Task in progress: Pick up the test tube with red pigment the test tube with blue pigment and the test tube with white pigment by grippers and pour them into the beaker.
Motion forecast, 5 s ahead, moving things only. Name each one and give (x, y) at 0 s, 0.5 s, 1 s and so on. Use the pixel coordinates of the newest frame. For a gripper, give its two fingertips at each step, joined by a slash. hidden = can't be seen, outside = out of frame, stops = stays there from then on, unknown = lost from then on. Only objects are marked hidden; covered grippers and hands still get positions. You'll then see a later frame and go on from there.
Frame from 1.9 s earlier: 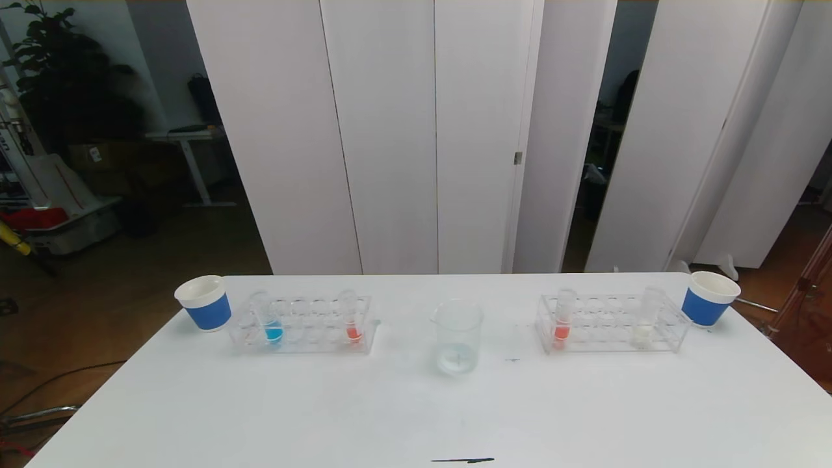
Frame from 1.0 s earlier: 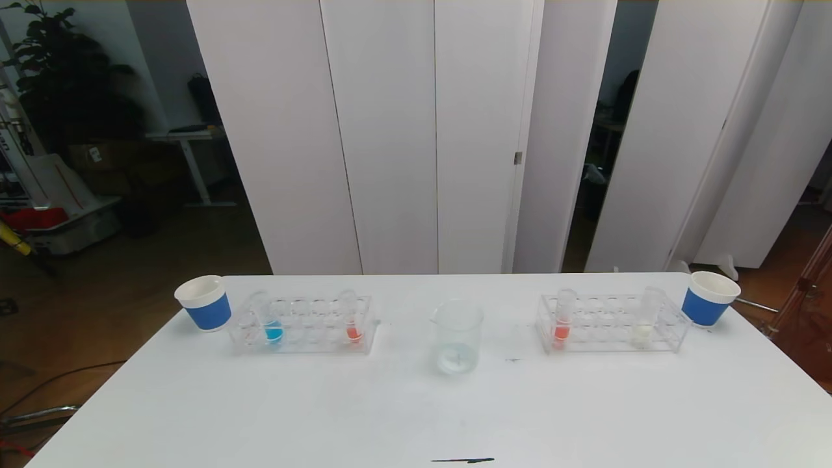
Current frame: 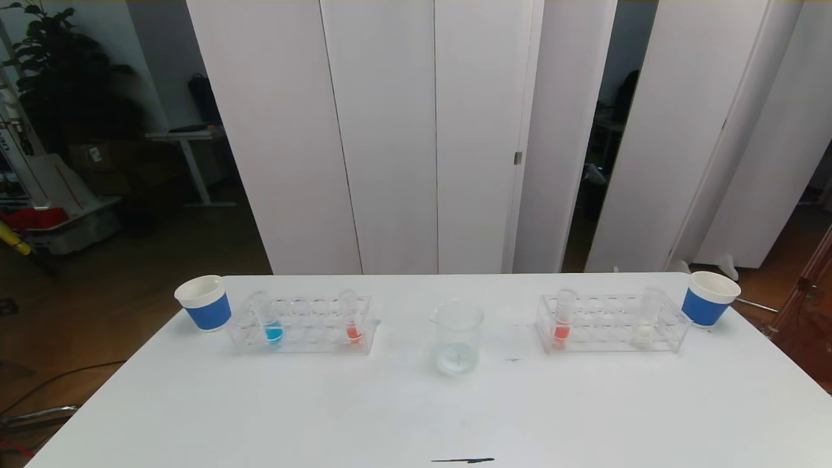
right gripper: outside outside outside outside outside (679, 262)/(751, 257) (617, 326)/(679, 314) (576, 325)/(632, 313) (550, 313)/(603, 302) (546, 307)/(585, 300) (554, 302)/(578, 300)

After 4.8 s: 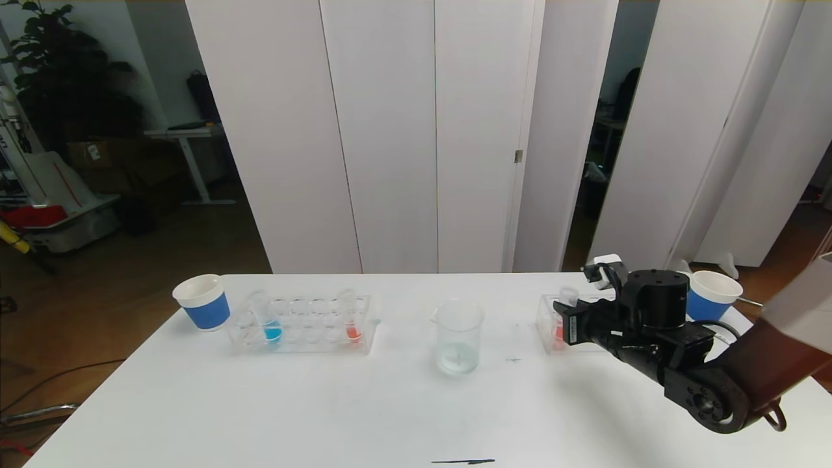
test tube with red pigment: (564, 319) (565, 318) (568, 300) (564, 263) (542, 238) (515, 234) (502, 236) (491, 237) (482, 238) stops
right gripper: (554, 303)/(577, 300) (554, 302)/(578, 299) (557, 285)/(583, 284) (552, 249)/(579, 247) (529, 226)/(556, 220) (502, 225)/(528, 214) (488, 233)/(511, 218) (478, 240)/(493, 220) (469, 246)/(474, 222) (474, 250)/(473, 226) (473, 250)/(468, 227)

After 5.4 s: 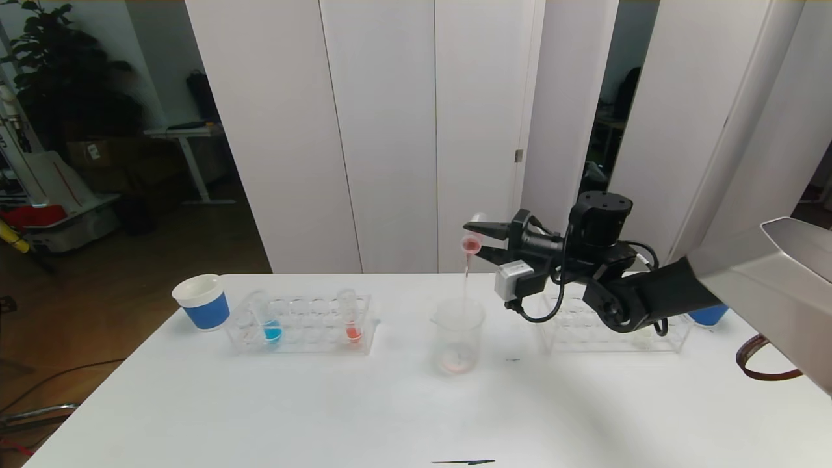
test tube with red pigment: (474, 234) (469, 229) (468, 220) (472, 208) (479, 194) (503, 169) (520, 171) (537, 204) (580, 197) (708, 164) (775, 183)
right gripper: (469, 248)/(464, 226) (465, 245)/(459, 224) (464, 237)/(458, 216) (466, 223)/(462, 202) (470, 207)/(469, 185) (488, 175)/(500, 153) (508, 161)/(531, 151) (525, 193)/(551, 189) (569, 183)/(598, 180) (697, 149)/(728, 151) (767, 167)/(797, 174)

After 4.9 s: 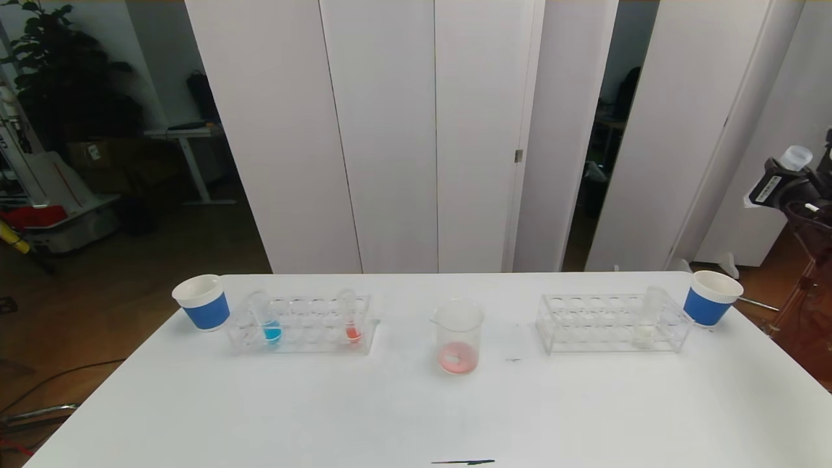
test tube with red pigment: (777, 178) (758, 213) (738, 249) (722, 278) (719, 285) (717, 292) stops
right gripper: (770, 162)/(799, 169) (750, 199)/(779, 204) (731, 236)/(759, 240) (716, 261)/(746, 264) (722, 243)/(766, 248) (728, 224)/(786, 231) (732, 213)/(798, 221) outside outside outside outside

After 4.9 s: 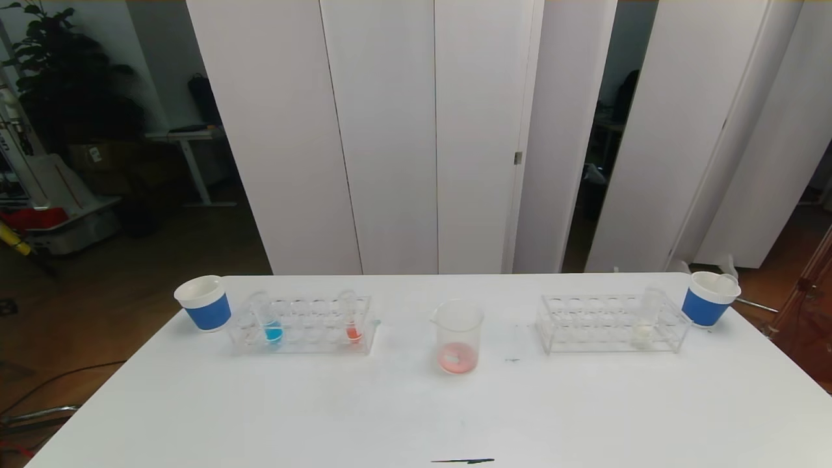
left gripper: outside outside outside outside outside (86, 254)/(181, 252) (156, 307)/(238, 304) (204, 315)/(274, 312) (226, 308)/(289, 304) (231, 306)/(290, 301) (239, 304)/(284, 299)

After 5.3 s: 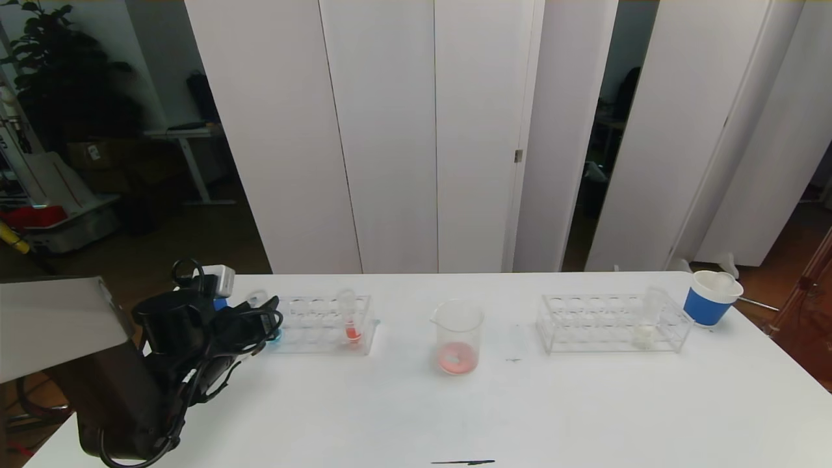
test tube with blue pigment: (265, 319) (265, 316) (261, 304) (258, 270) (289, 233) (331, 226) (370, 237) (409, 249) (429, 261) (436, 266) (439, 261)
left gripper: (250, 302)/(277, 298) (249, 301)/(277, 297) (246, 287)/(273, 283) (243, 257)/(271, 252) (270, 214)/(304, 214) (315, 204)/(347, 212) (363, 218)/(386, 231) (412, 231)/(425, 251) (436, 245)/(445, 268) (446, 253)/(451, 275) (452, 251)/(452, 274)

